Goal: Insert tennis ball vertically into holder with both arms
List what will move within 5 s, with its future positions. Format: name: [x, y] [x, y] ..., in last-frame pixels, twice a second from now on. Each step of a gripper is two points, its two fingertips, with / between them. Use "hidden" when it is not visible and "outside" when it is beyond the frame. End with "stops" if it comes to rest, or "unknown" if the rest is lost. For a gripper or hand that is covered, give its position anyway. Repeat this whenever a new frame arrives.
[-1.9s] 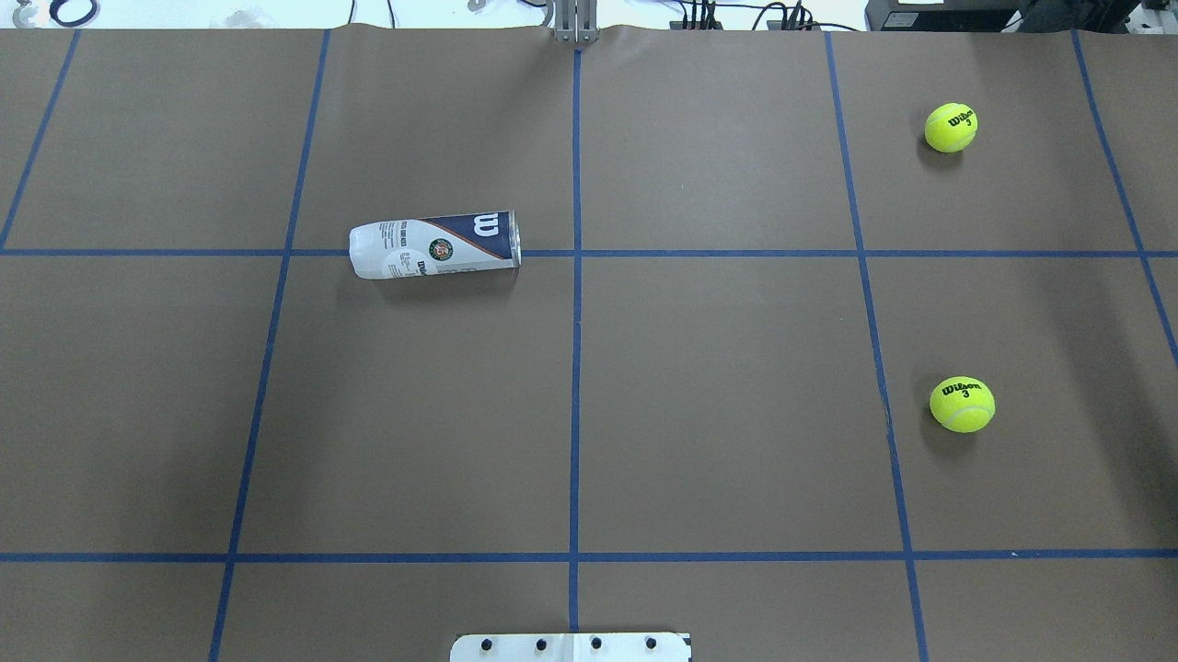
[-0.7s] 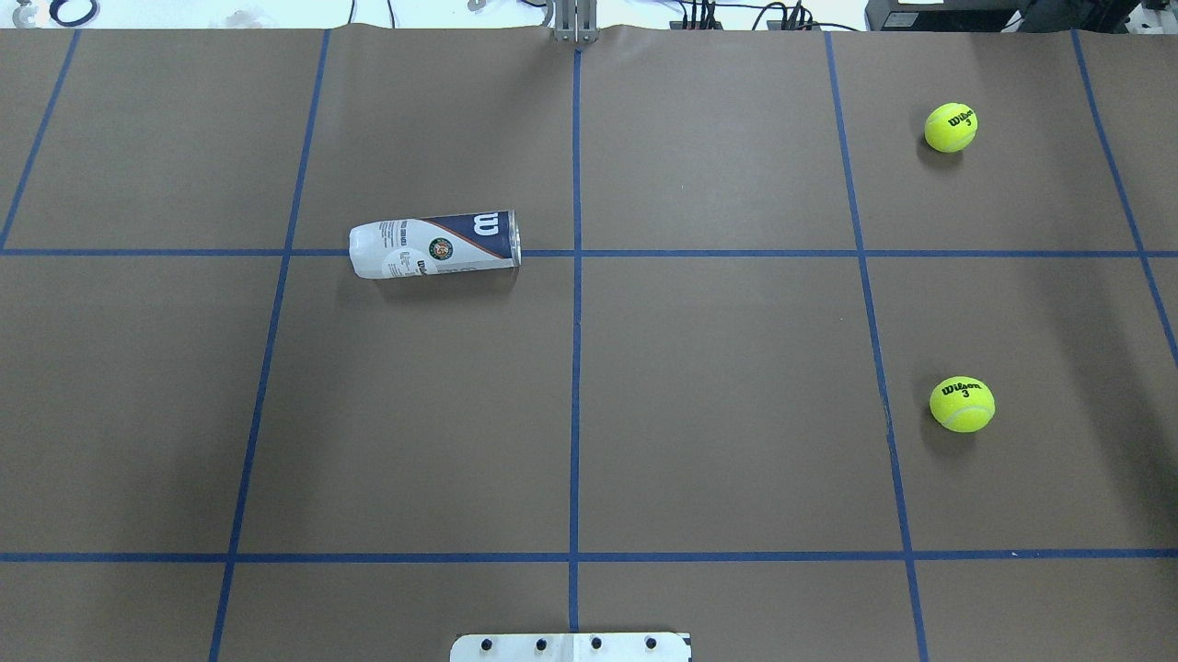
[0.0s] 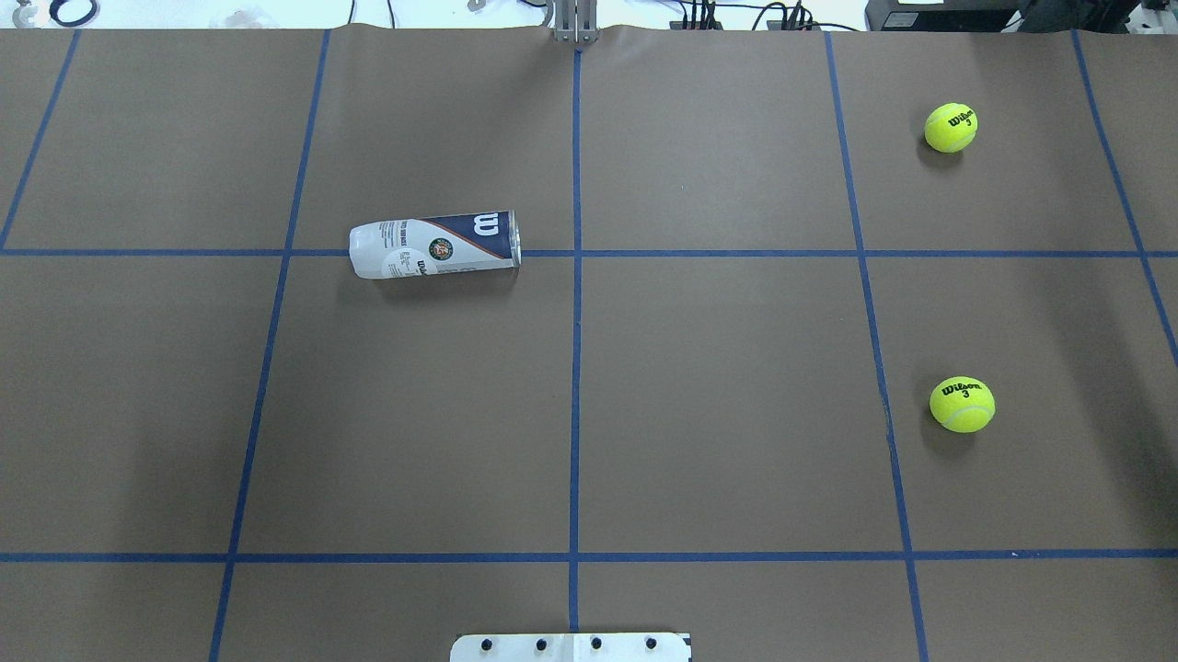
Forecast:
robot's left gripper: outside outside/[59, 257] [175, 197]/[223, 234] [351, 180]/[394, 235] [442, 182]/[486, 237] [495, 182]/[530, 247] [509, 184]/[520, 253] [514, 206]/[512, 272] [522, 203]/[525, 268] [517, 205]/[521, 268] [512, 204]/[516, 267]

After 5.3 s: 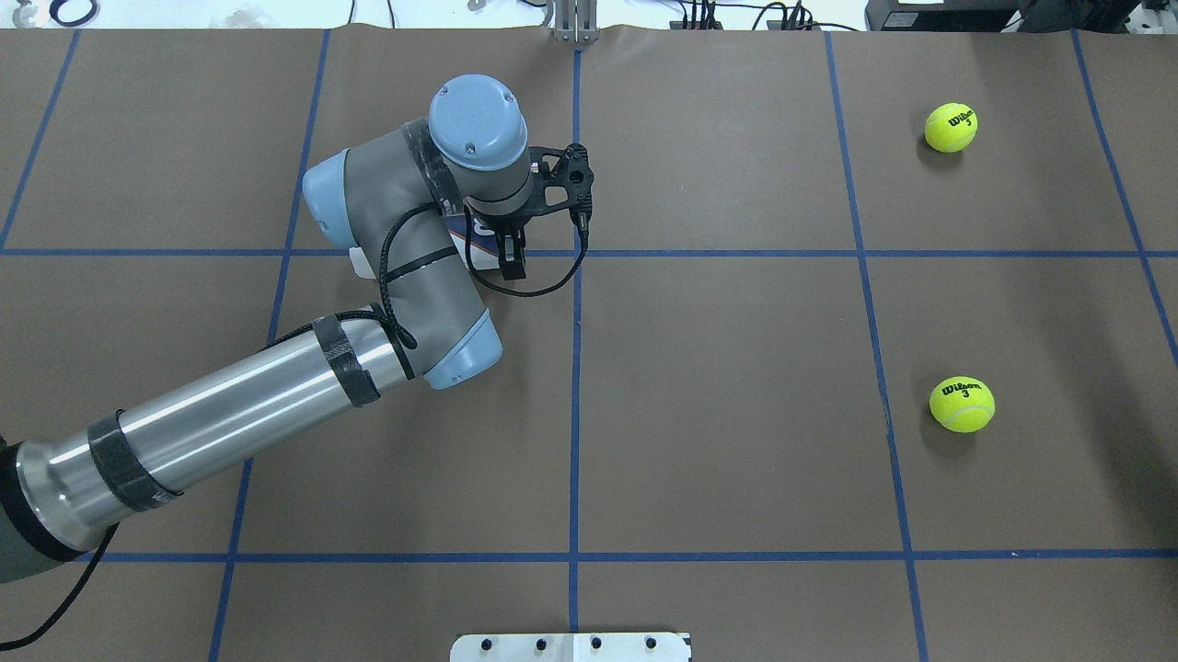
Wilson tennis ball can: [434, 245] [434, 245] [435, 244] [438, 242] [449, 234] [500, 198] [544, 177] [565, 201] [577, 240] [589, 279] [587, 286]
robot's left gripper: [510, 204]/[515, 266] [508, 205]/[512, 266] [508, 208]/[512, 267] [509, 210]/[514, 265] [520, 202]/[526, 251] [562, 135]/[580, 188] [583, 97]/[614, 146] [574, 100]/[612, 148] [584, 184]/[626, 230] [579, 218]/[619, 267] [569, 224]/[609, 275]
robot's right gripper: outside outside outside outside outside outside outside [1149, 243]/outside [1074, 260]/[1143, 259] [983, 295]/[1052, 297] [949, 338]/[1016, 336]

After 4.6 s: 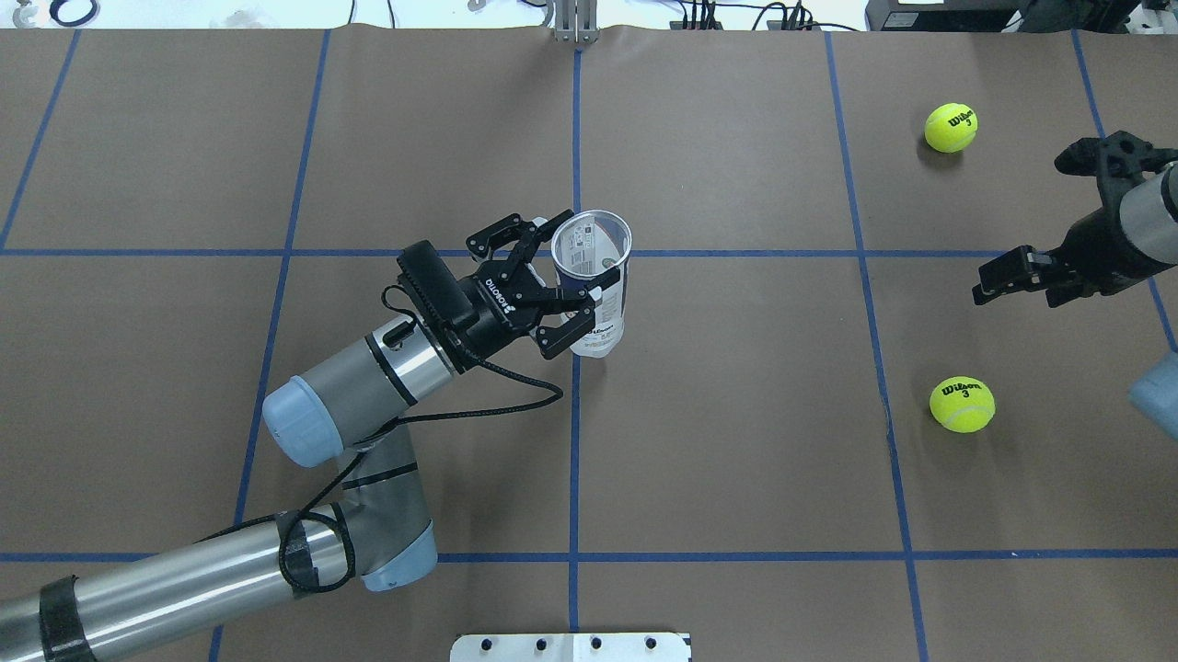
Wilson tennis ball can: [591, 285] [586, 286] [582, 287] [575, 290] [572, 297] [577, 302] [583, 305] [579, 304] [578, 310] [579, 316] [580, 322]
yellow tennis ball: [961, 405] [961, 405] [961, 405] [961, 405] [961, 406] [959, 404] [924, 338] [850, 263] [787, 223] [740, 216] [699, 219]
robot's left gripper: [577, 219]/[617, 269] [569, 224]/[609, 275] [568, 224]/[608, 276] [562, 228]/[602, 279] [560, 237]/[598, 288] [565, 240]/[603, 291] [571, 244]/[610, 295] [565, 242]/[605, 293] [562, 251]/[601, 301] [565, 264]/[603, 314] [566, 265]/[604, 316]
robot's right gripper: [976, 301]/[1045, 302] [945, 344]/[1012, 342] [934, 387]/[1000, 381] [919, 408]/[985, 404] [920, 410]/[987, 406] [925, 409]/[972, 407] [886, 344]/[935, 347] [810, 258]/[863, 269] [736, 212]/[792, 232] [695, 207]/[754, 228] [635, 219]/[695, 242]

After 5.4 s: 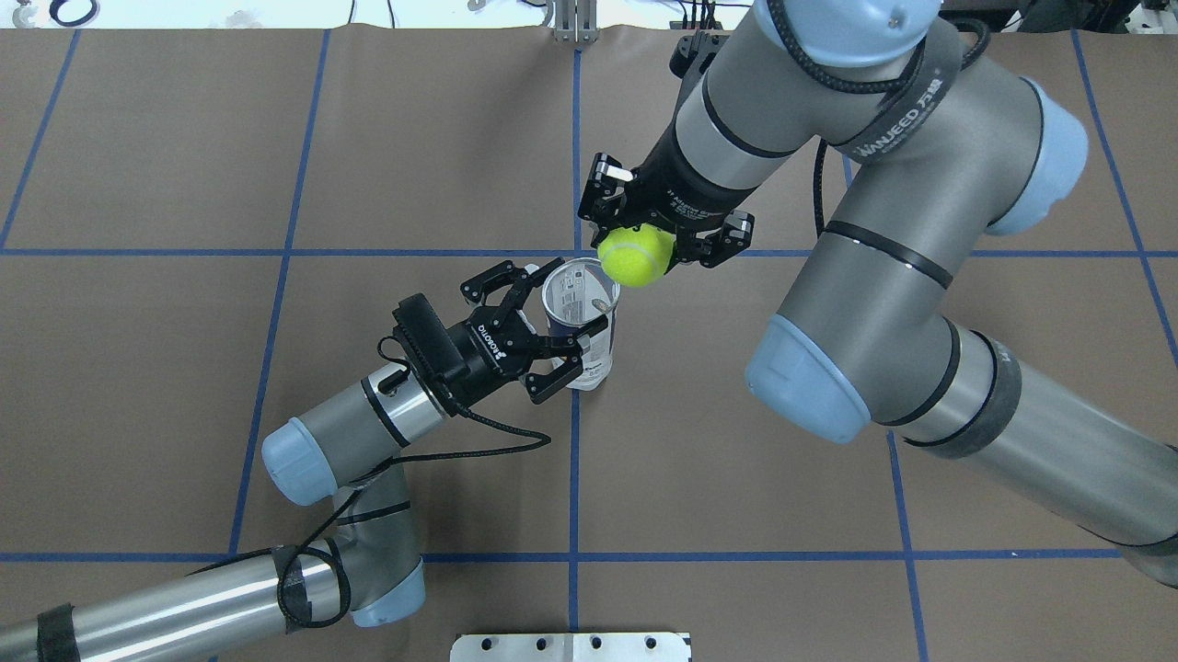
yellow tennis ball: [635, 252] [611, 274] [598, 278] [595, 281] [588, 302] [581, 336] stops
robot's right gripper: [593, 253]/[652, 275] [569, 269]/[628, 290] [564, 270]/[624, 291] [561, 274]/[621, 295] [556, 276]/[624, 298] [553, 269]/[636, 297] [647, 221]/[724, 247] [827, 125]/[895, 142] [918, 106]/[983, 120] [926, 111]/[986, 130] [918, 123]/[975, 144]

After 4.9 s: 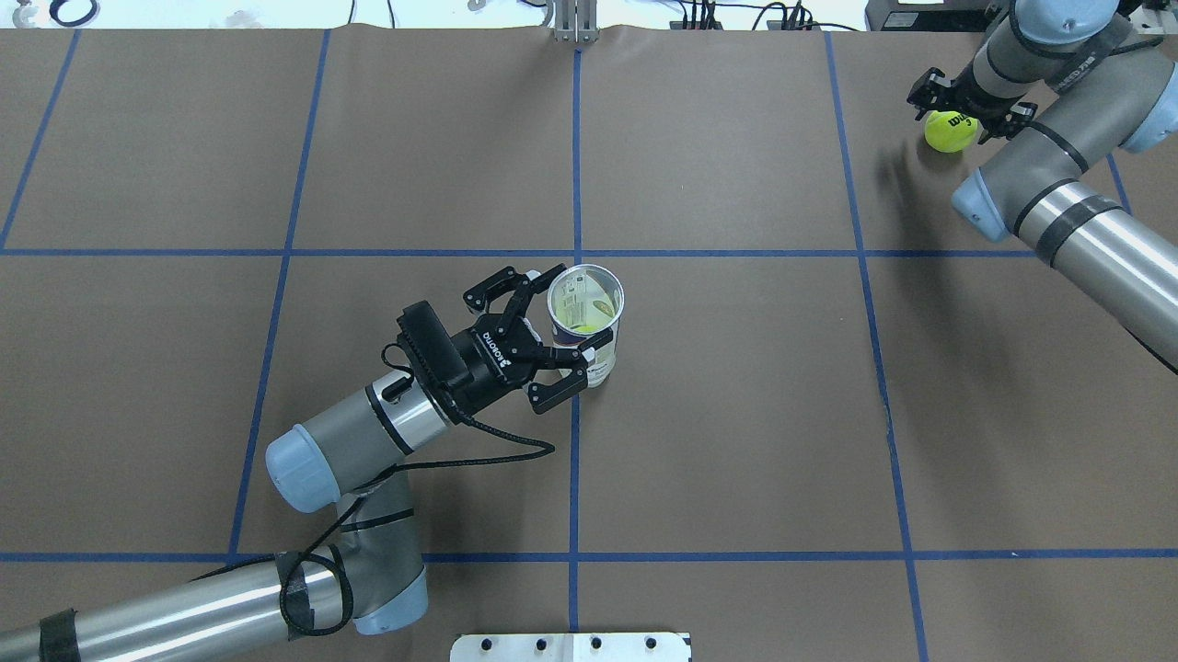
yellow tennis ball: [950, 127] [939, 118] [928, 109] [778, 165] [709, 212] [654, 258] [598, 303] [591, 311] [583, 318] stops
robot's left gripper: [569, 272]/[611, 330] [570, 271]/[613, 329] [570, 271]/[613, 329] [570, 271]/[613, 329] [571, 271]/[613, 329] [572, 271]/[614, 327] [572, 271]/[613, 328] [569, 270]/[611, 325] [566, 269]/[609, 324] [567, 269]/[612, 327] [505, 255]/[551, 318]
robot's right gripper: [919, 120]/[977, 141] [920, 129]/[970, 147] [898, 112]/[940, 130] [758, 150]/[800, 182] [621, 237]/[671, 278] [580, 281]/[633, 321] [571, 292]/[623, 331] [567, 296]/[619, 335] [558, 285]/[632, 338] [568, 280]/[640, 334] [639, 248]/[709, 298]

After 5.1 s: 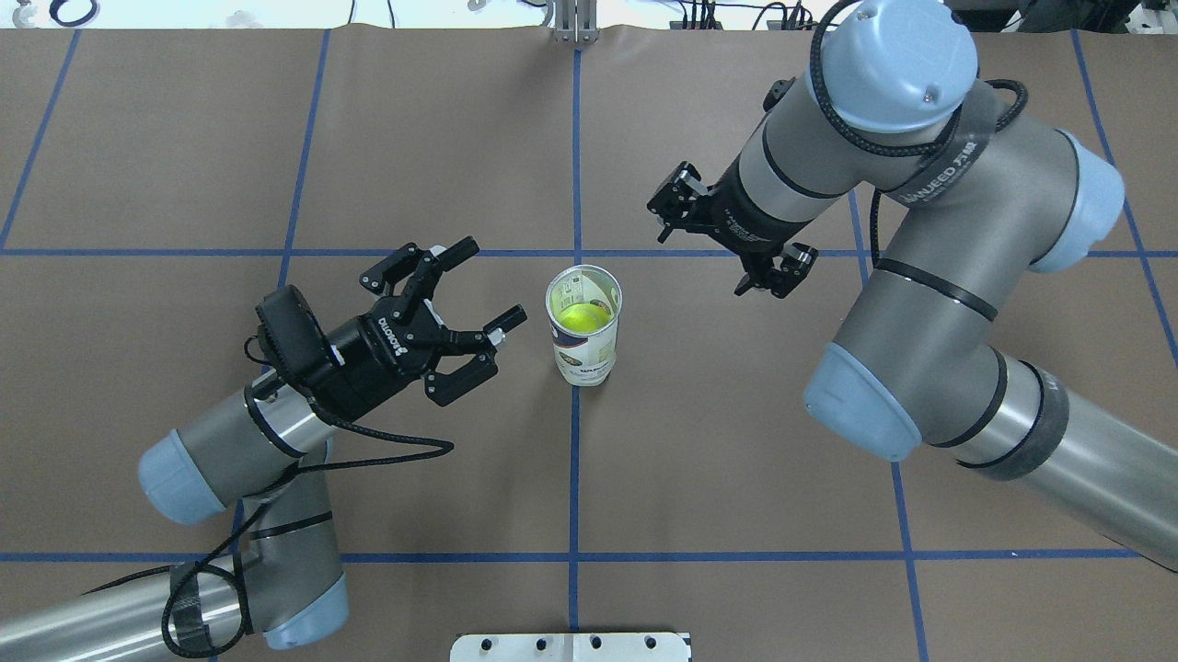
robot's left gripper: [475, 239]/[521, 302] [373, 132]/[430, 174] [282, 50]/[353, 80] [168, 32]/[242, 56] [32, 65]/[111, 73] outside outside outside outside outside outside
robot's right gripper: [673, 241]/[743, 287] [825, 220]/[899, 247] [944, 192]/[1020, 206] [1029, 179]/[1105, 187] [1120, 194]/outside outside outside outside outside outside outside

